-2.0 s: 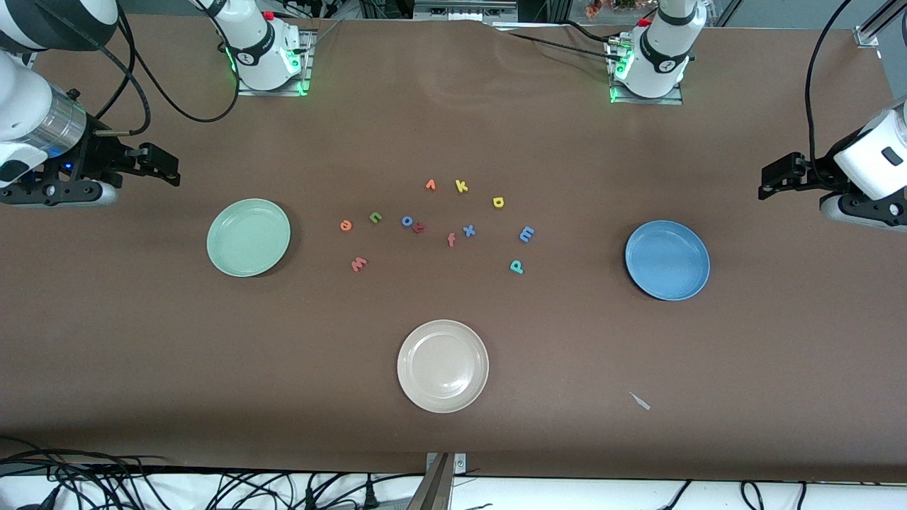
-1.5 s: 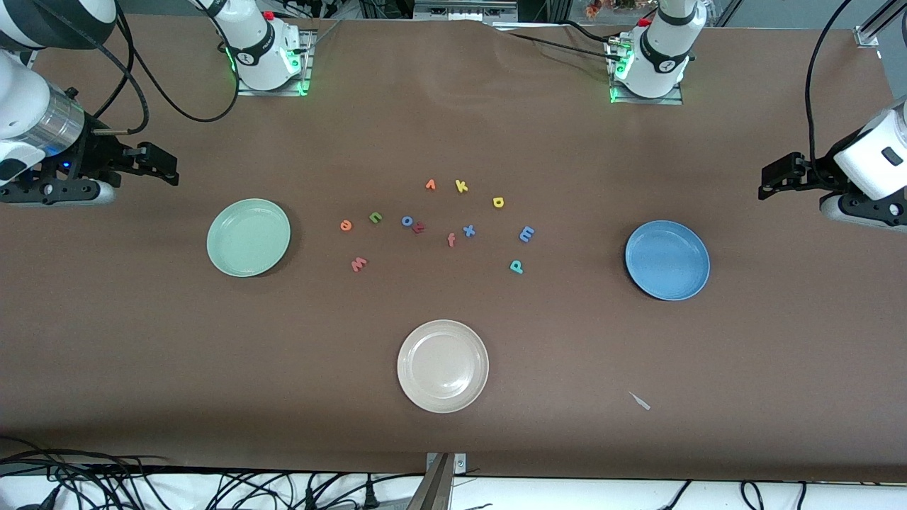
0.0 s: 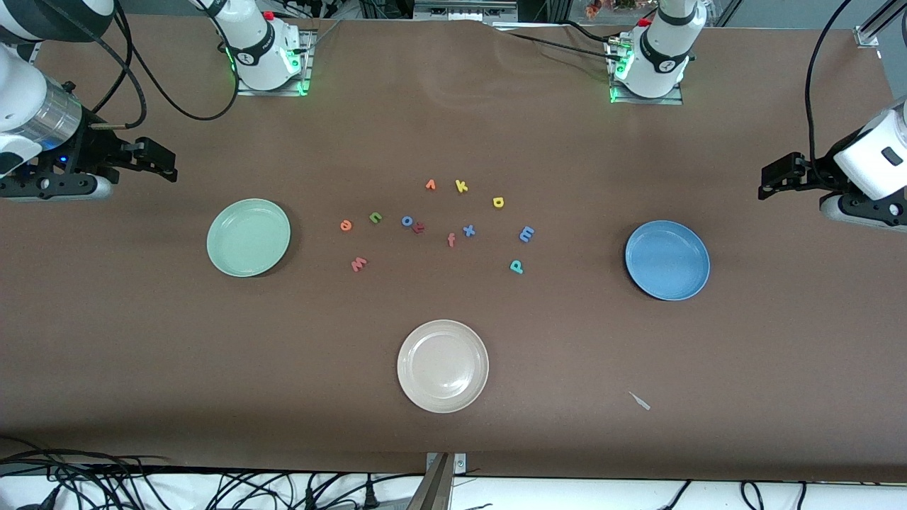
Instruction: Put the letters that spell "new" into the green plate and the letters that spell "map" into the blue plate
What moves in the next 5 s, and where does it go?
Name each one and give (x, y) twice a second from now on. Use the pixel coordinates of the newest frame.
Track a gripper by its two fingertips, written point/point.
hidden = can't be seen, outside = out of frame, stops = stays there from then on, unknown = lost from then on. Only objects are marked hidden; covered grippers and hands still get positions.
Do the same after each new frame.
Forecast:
robot's right gripper: (120, 178)/(173, 177) (124, 178)/(176, 176) (122, 176)/(174, 174) (121, 175)/(173, 174) (121, 175)/(173, 173) (121, 175)/(174, 173) (121, 175)/(174, 173) (130, 180)/(182, 178) (144, 184)/(196, 180) (146, 184)/(197, 181) (154, 188)/(204, 185)

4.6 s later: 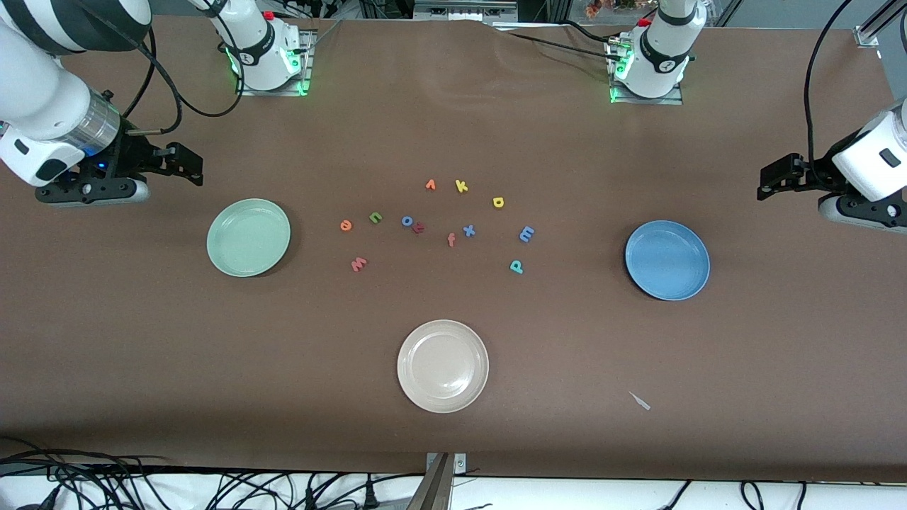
robot's left gripper: (761, 193)/(815, 202) (760, 193)/(815, 202) (759, 194)/(814, 204) (745, 206)/(798, 216) (678, 226)/(724, 235) (582, 245)/(626, 245) (525, 252)/(564, 245) (502, 260)/(535, 245) (495, 263)/(524, 248) (498, 266)/(520, 254) (501, 267)/(519, 257)
robot's right gripper: (147, 184)/(198, 181) (163, 190)/(212, 189) (223, 205)/(269, 209) (260, 214)/(301, 218) (295, 205)/(333, 210) (315, 201)/(351, 205) (333, 205)/(366, 207) (325, 214)/(360, 213) (329, 222)/(361, 220) (333, 225)/(355, 223) (335, 226)/(355, 224)

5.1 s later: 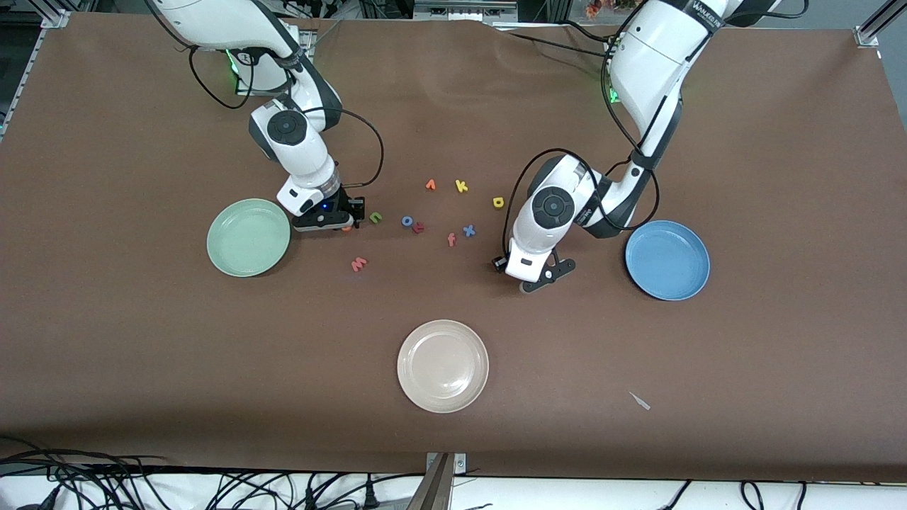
orange letter e: (346, 225) (346, 225) (346, 225) hidden (244, 245) stops
robot's left gripper: (502, 267)/(520, 257) (506, 268)/(521, 260) (509, 268)/(519, 262) (517, 271)/(528, 265) (556, 266)/(568, 263) (606, 257)/(619, 256) (627, 247)/(640, 247) (642, 243)/(655, 245) (626, 240)/(662, 251) (582, 232)/(617, 248) (539, 229)/(572, 246)
robot's right gripper: (335, 227)/(356, 225) (339, 228)/(353, 227) (334, 232)/(345, 231) (283, 240)/(295, 238) (222, 239)/(235, 236) (225, 237)/(250, 234) (287, 240)/(317, 238) (328, 258)/(366, 251) (342, 268)/(377, 255) stops

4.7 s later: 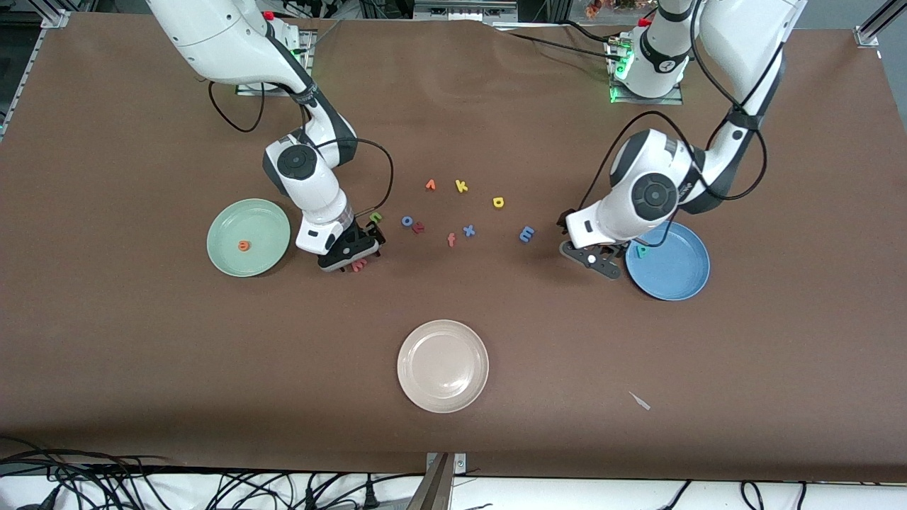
red letter w: (359, 264) (359, 264) (359, 264) (359, 264) (343, 264) hidden hidden (258, 248) stops
robot's left gripper: (564, 230)/(597, 247) (524, 228)/(557, 245) (513, 228)/(546, 243) (508, 226)/(538, 239) (510, 227)/(533, 236) (515, 230)/(530, 236) (523, 236)/(533, 240) (540, 239)/(551, 243) (587, 244)/(598, 249) (636, 244)/(645, 250) (649, 244)/(658, 250)
robot's right gripper: (343, 268)/(376, 254) (345, 267)/(373, 255) (349, 267)/(369, 258) (352, 266)/(366, 260) (343, 267)/(357, 261) (289, 258)/(305, 252) (233, 246)/(249, 241) (237, 244)/(267, 235) (285, 229)/(317, 230) (338, 209)/(366, 220) (360, 204)/(386, 215)

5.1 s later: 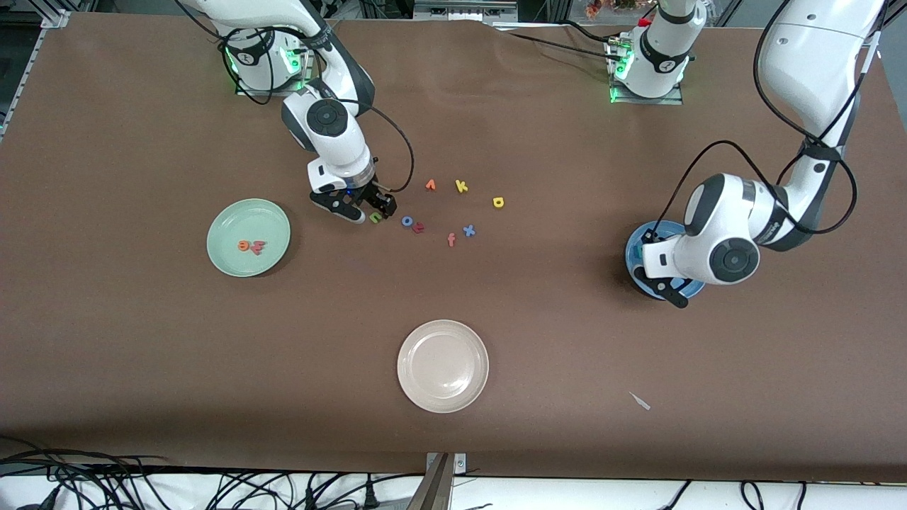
green letter n: (376, 217) (376, 217) (376, 217) (376, 217) (376, 217) hidden hidden hidden hidden (245, 254) (245, 254)
robot's left gripper: (649, 244)/(658, 250) (645, 235)/(663, 245) (605, 231)/(642, 241) (549, 222)/(586, 222) (498, 199)/(533, 194) (481, 195)/(513, 188) (482, 198)/(511, 192) (482, 200)/(506, 195) (484, 202)/(502, 198) stops
robot's right gripper: (360, 204)/(386, 215) (368, 204)/(392, 214) (361, 209)/(385, 219) (363, 210)/(384, 219) (370, 215)/(381, 219) (350, 222)/(360, 225) (286, 226)/(297, 228) (254, 207)/(266, 208) (254, 201)/(269, 202) (238, 205)/(268, 208) (206, 208)/(243, 209)

